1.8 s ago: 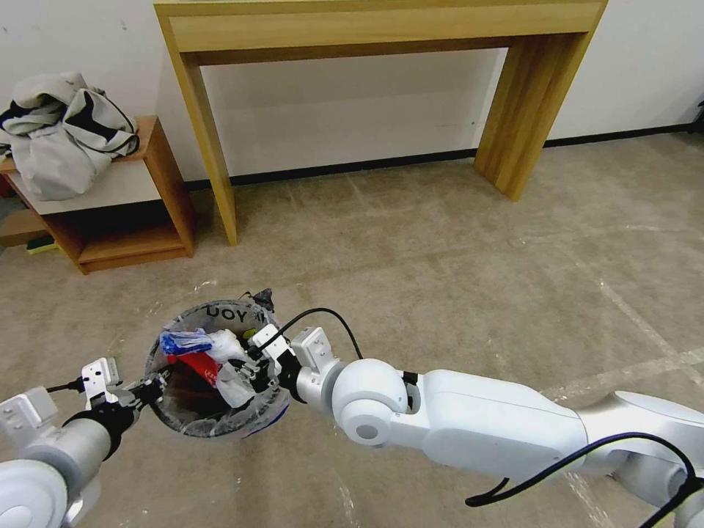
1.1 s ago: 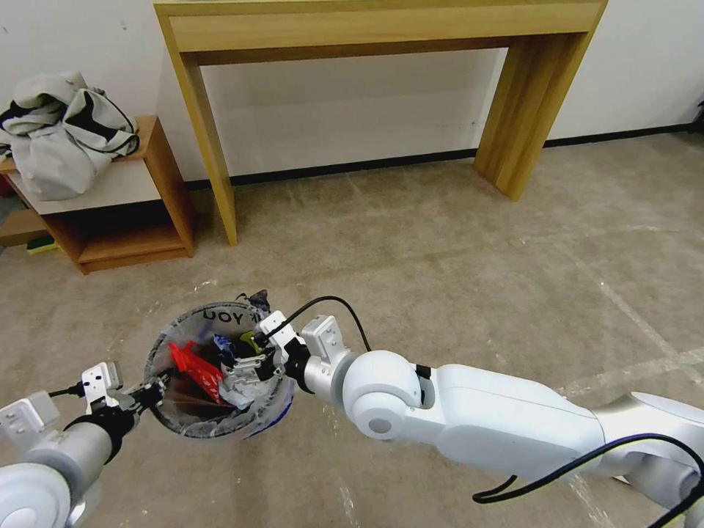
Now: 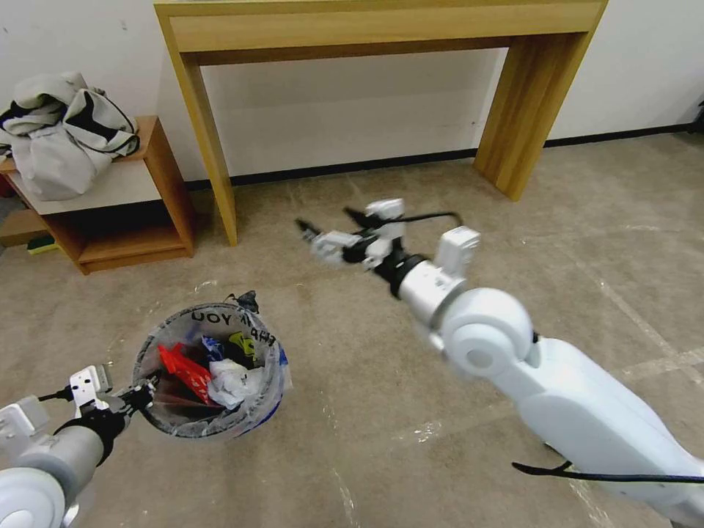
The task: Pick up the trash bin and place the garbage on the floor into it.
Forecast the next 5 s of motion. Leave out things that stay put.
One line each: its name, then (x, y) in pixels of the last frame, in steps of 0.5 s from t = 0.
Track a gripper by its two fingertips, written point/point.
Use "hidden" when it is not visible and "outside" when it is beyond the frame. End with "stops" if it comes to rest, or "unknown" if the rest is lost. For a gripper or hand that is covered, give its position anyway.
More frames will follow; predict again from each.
trash bin with plastic liner: (210, 371) (206, 368) (201, 377) (198, 381) (199, 380) (204, 382) (205, 383) (204, 386) (203, 387) (204, 384) (206, 382)
blue and clear plastic wrapper: (215, 350) (212, 348) (205, 354) (201, 358) (202, 355) (207, 356) (208, 357) (206, 359) (205, 361) (207, 357) (208, 354)
cream paper bag: (591, 451) (591, 451) (591, 451) (591, 451) (591, 451) (591, 451) (591, 451) (591, 451) (582, 444) (559, 427) (536, 409)
robot's left gripper: (159, 374)/(159, 373) (155, 372)/(155, 372) (147, 384)/(147, 384) (145, 388)/(146, 388) (146, 384)/(147, 384) (149, 384)/(150, 384) (150, 387)/(151, 387) (148, 391)/(149, 391) (147, 393)/(147, 393) (148, 389)/(148, 389) (149, 386)/(150, 385)
robot's right gripper: (350, 209)/(301, 219) (458, 166)/(408, 166) (547, 159)/(487, 162) (566, 209)/(503, 209) (581, 244)/(513, 242) (600, 254)/(529, 250) (605, 255)/(533, 251) (601, 254)/(530, 250) (606, 256)/(535, 250) (604, 259)/(534, 252) (600, 261)/(532, 254)

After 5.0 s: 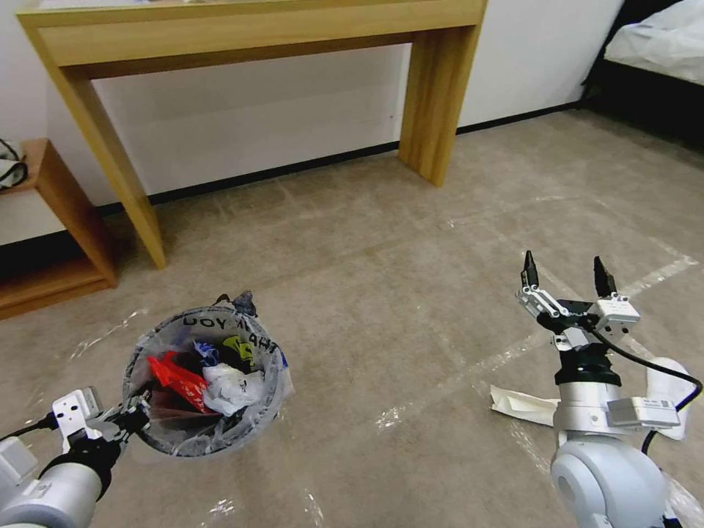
cream paper bag: (536, 409) (513, 396) (491, 383) (468, 371) (445, 363) (427, 356) stops

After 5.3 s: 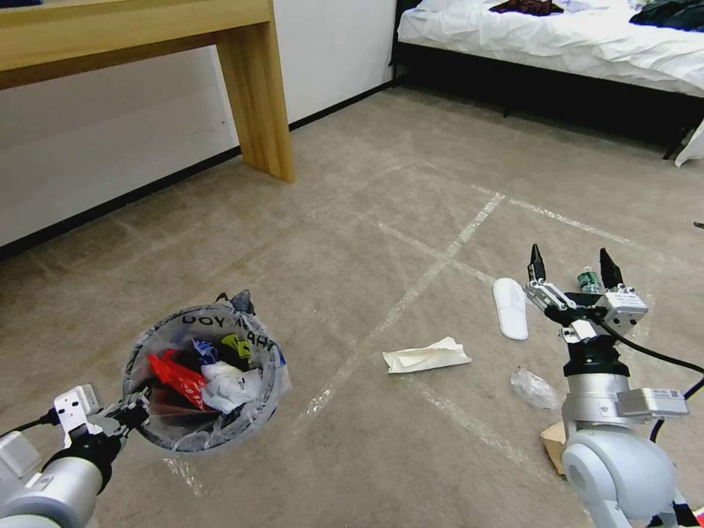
trash bin with plastic liner: (204, 377) (202, 377) (201, 377) (200, 377) (198, 377) (192, 377) (190, 383) (191, 383) (192, 381) stops
blue and clear plastic wrapper: (206, 352) (205, 352) (204, 351) (203, 351) (200, 351) (194, 352) (191, 359) (191, 359) (193, 357) stops
cream paper bag: (427, 356) (418, 355) (409, 353) (399, 352) (388, 350) (388, 350) (387, 355) (389, 378) stops
robot's left gripper: (149, 383)/(150, 382) (152, 382)/(153, 381) (150, 382)/(150, 381) (145, 382)/(146, 382) (143, 383)/(144, 382) (137, 384)/(138, 384) (134, 390)/(135, 390) (135, 390)/(136, 389) (138, 388)/(139, 387) stops
robot's right gripper: (606, 253)/(538, 248) (614, 256)/(544, 250) (618, 257)/(546, 251) (615, 256)/(545, 251) (613, 256)/(543, 250) (604, 255)/(535, 251) (595, 255)/(527, 252) (594, 255)/(526, 253) (593, 257)/(525, 255) (602, 261)/(533, 256) (619, 264)/(547, 258)

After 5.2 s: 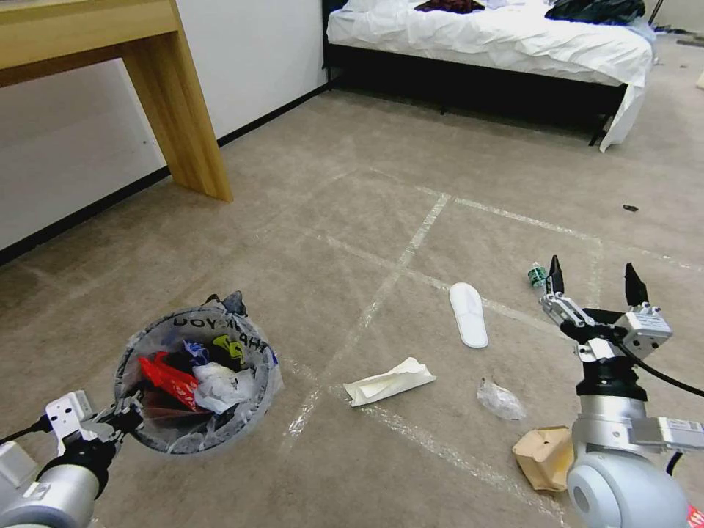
trash bin with plastic liner: (196, 380) (195, 380) (194, 381) (192, 382) (191, 383) (188, 385) (188, 388) (184, 393) (179, 396) stops
blue and clear plastic wrapper: (197, 354) (195, 355) (194, 356) (192, 356) (190, 359) (188, 360) (188, 364) (183, 368) (178, 372) (172, 377) (174, 377)
robot's left gripper: (141, 385)/(142, 385) (142, 384)/(143, 383) (140, 386)/(141, 386) (137, 388)/(137, 388) (135, 390)/(136, 390) (133, 391)/(133, 391) (134, 397)/(134, 396) (130, 402)/(130, 401) (123, 411)/(123, 410) stops
robot's right gripper: (633, 269)/(559, 259) (641, 273)/(567, 259) (620, 266)/(552, 253) (594, 268)/(533, 256) (526, 333)/(475, 326) (516, 343)/(469, 344) (488, 367)/(460, 399) (444, 370)/(434, 409) (409, 362)/(403, 398) (410, 363)/(404, 397) (395, 349)/(388, 383)

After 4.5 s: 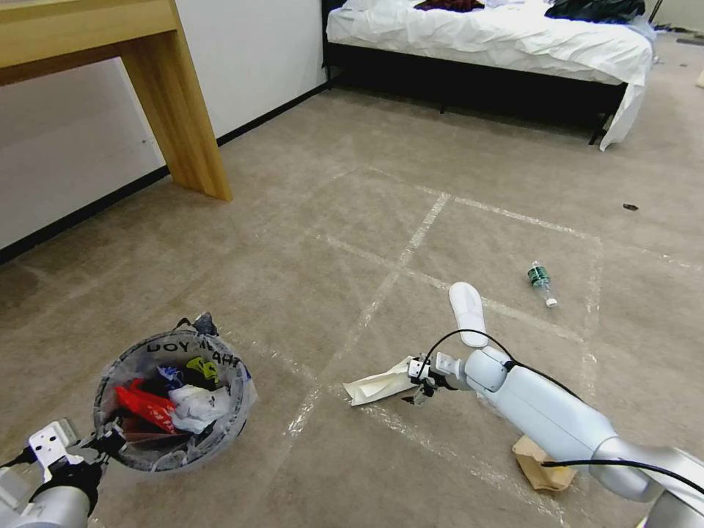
trash bin with plastic liner: (173, 399) (175, 399) (173, 400) (174, 400) (176, 400) (180, 397) (186, 389) (192, 382) stops
blue and clear plastic wrapper: (172, 377) (174, 377) (172, 380) (173, 379) (175, 379) (179, 375) (186, 368) (194, 361) hidden hidden hidden
cream paper bag: (389, 383) (387, 381) (385, 385) (393, 380) (400, 376) (357, 348) (238, 285) (119, 222) (146, 297) (161, 336) (163, 350)
robot's left gripper: (119, 413)/(119, 413) (122, 412)/(122, 411) (120, 415)/(120, 414) (122, 415)/(123, 415) (123, 413)/(123, 412) (128, 409)/(129, 409) (139, 395)/(140, 394) (139, 390)/(140, 389) stops
robot's right gripper: (410, 363)/(404, 397) (395, 349)/(388, 383) (383, 352)/(376, 386) (393, 360)/(389, 379) (402, 370)/(402, 370) (391, 334)/(391, 334) (289, 228)/(289, 229) (145, 238)/(144, 238) (175, 311)/(175, 312) (181, 333)/(180, 334) (192, 331)/(186, 339)

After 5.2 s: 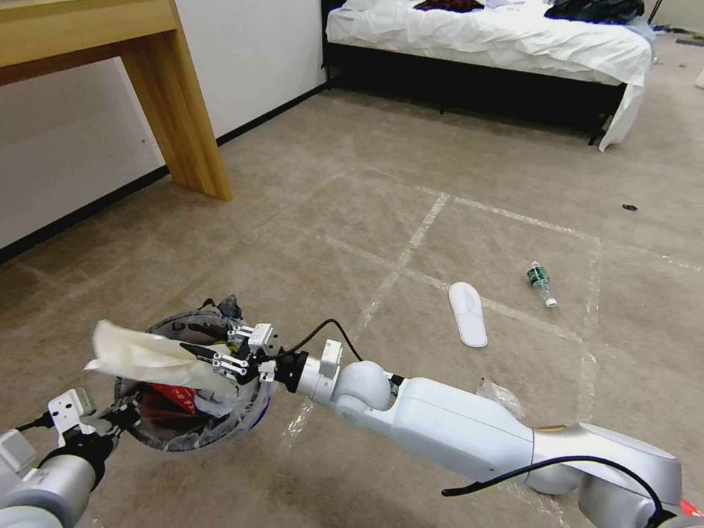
cream paper bag: (164, 359) (158, 368) (153, 376) (149, 375) (145, 372) (150, 366) stops
robot's right gripper: (202, 326)/(188, 345) (220, 291)/(187, 334) (239, 244)/(199, 283) (398, 161)/(355, 173) (545, 163)/(489, 163) (689, 206)/(605, 201) (688, 240)/(603, 232) (678, 244)/(594, 237) (665, 249)/(586, 241) stops

